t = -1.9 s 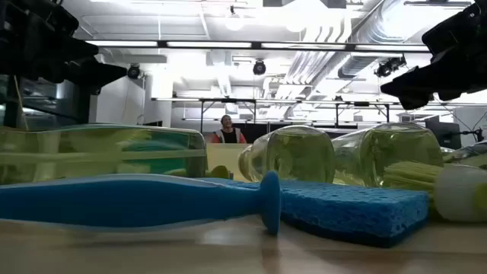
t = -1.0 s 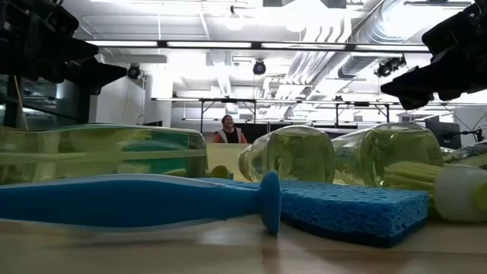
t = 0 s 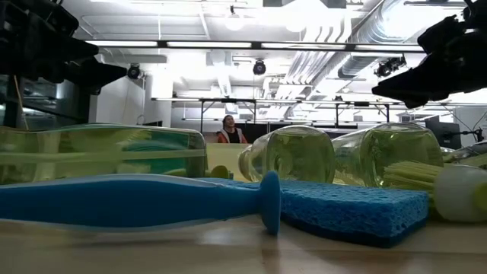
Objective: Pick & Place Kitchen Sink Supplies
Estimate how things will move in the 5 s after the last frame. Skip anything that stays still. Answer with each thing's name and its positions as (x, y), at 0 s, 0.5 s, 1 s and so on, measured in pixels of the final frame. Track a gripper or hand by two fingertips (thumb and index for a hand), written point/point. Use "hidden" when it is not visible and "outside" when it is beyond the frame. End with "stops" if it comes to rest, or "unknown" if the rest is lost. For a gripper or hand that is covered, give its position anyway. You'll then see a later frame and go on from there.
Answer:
robot's right gripper: (378, 88)/(373, 92) (376, 64)/(371, 75) (374, 69)/(376, 78) (401, 97)/(412, 102) (429, 118)/(457, 124) (427, 132)/(452, 134) (417, 154)/(443, 154) (411, 163)/(435, 161) (413, 168)/(437, 165) (427, 170)/(455, 166) (448, 170)/(485, 164)

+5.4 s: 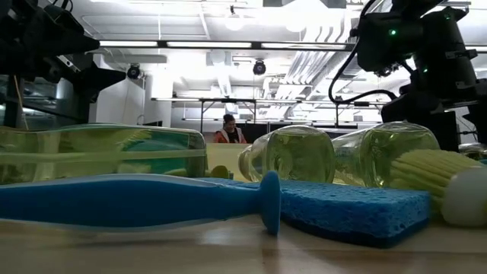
clear yellow soap bottle: (478, 164) (479, 164) (479, 164) (472, 153) (441, 119) (365, 83) (308, 71) (281, 72) (255, 93) (236, 120) (233, 123)
white dish brush with yellow-green bristles: (449, 190) (455, 191) (460, 193) (458, 195) stops
blue sponge: (339, 209) (344, 210) (348, 212) stops
robot's right gripper: (460, 170)/outside (461, 193)/outside (462, 192)/outside (434, 171)/(470, 168) (373, 111)/(396, 115) (304, 51)/(318, 55) (271, 22)/(286, 28) (270, 28)/(284, 35) (235, 54)/(247, 57) (221, 92)/(231, 92) (220, 92)/(226, 91)

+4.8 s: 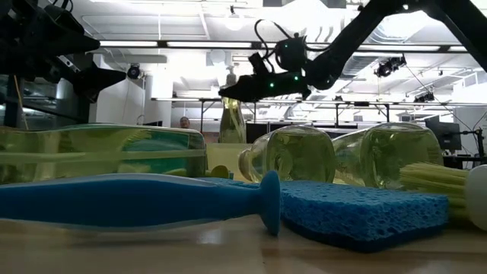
clear yellow soap bottle: (232, 122) (234, 121) (232, 123) (231, 129) (231, 131) (232, 132) (232, 132) (233, 132) stops
human hand: outside outside outside (398, 43)/(370, 26) (434, 54)/(408, 34) (463, 62)/(439, 40) outside outside outside outside outside
robot's right gripper: (219, 91)/(226, 90) (222, 90)/(229, 89) (219, 93)/(225, 91) (218, 100)/(223, 99) (218, 104)/(224, 104) (217, 104)/(225, 106) (217, 105)/(227, 109) (215, 112)/(227, 115) (221, 114)/(234, 114) (227, 102)/(239, 103) (230, 100)/(243, 100)

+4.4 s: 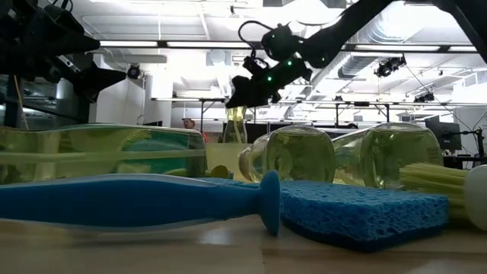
robot's right gripper: (226, 105)/(238, 105) (230, 100)/(243, 100) (228, 99)/(241, 100) (224, 101)/(236, 101) (225, 104)/(238, 103) (227, 106)/(243, 105) (244, 92)/(259, 90) (252, 68)/(267, 72) (252, 64)/(268, 74) (263, 61)/(283, 79) (279, 59)/(306, 81)

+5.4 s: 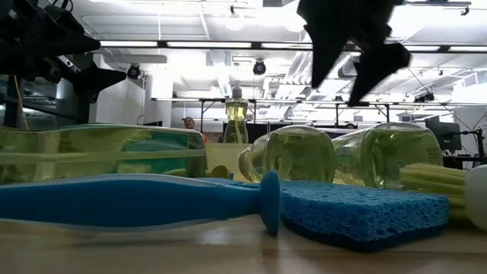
clear yellow soap bottle: (379, 158) (379, 158) (379, 158) (382, 158) (386, 158) (390, 157) (358, 136) (307, 103) (280, 88) (270, 98) (268, 113)
robot's right gripper: (317, 91)/(351, 109) (311, 130)/(350, 141) (304, 157)/(345, 161) (308, 171)/(348, 170) (318, 181)/(352, 178) (316, 184)/(344, 182) (300, 137)/(324, 139) (259, 63)/(277, 68) (249, 48)/(267, 47) (251, 63)/(268, 63) (255, 88)/(271, 89)

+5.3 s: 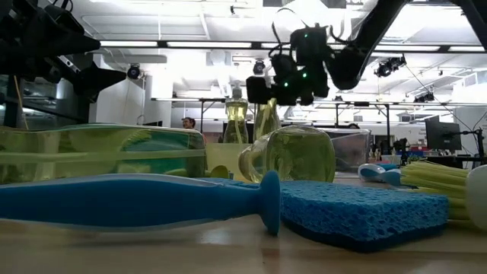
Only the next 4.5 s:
clear yellow soap bottle: (267, 122) (264, 132) stops
robot's right gripper: (254, 99)/(269, 100) (250, 108)/(265, 109) (249, 110)/(266, 110) (247, 107)/(268, 107) (248, 93)/(269, 94) (251, 73)/(272, 73) (251, 43)/(273, 46) (259, 38)/(283, 43) (283, 65)/(309, 79) (351, 111)/(385, 116)

